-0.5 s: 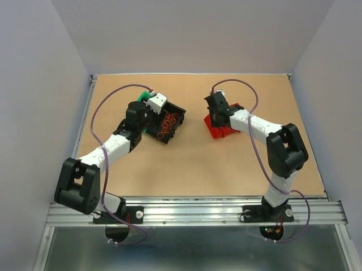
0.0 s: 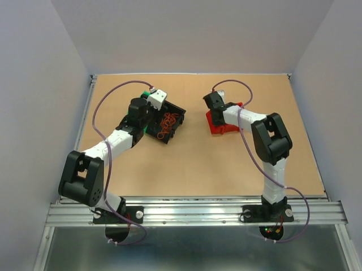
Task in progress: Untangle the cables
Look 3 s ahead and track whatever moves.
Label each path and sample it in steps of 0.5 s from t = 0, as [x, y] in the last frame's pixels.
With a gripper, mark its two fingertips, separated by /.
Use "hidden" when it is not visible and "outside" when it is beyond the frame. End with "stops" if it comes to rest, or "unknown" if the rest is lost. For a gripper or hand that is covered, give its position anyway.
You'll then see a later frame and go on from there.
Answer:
robot's left gripper: [150, 106]/[162, 113] [148, 108]/[160, 114] [148, 108]/[157, 111] [148, 107]/[162, 109] [133, 102]/[151, 107] [129, 127]/[147, 137] [128, 126]/[146, 137]
robot's right gripper: [219, 123]/[221, 123] [217, 111]/[230, 110] [221, 122]/[235, 123] [217, 125]/[230, 126] [220, 141]/[235, 139] [228, 145]/[242, 143] [228, 146]/[241, 144]

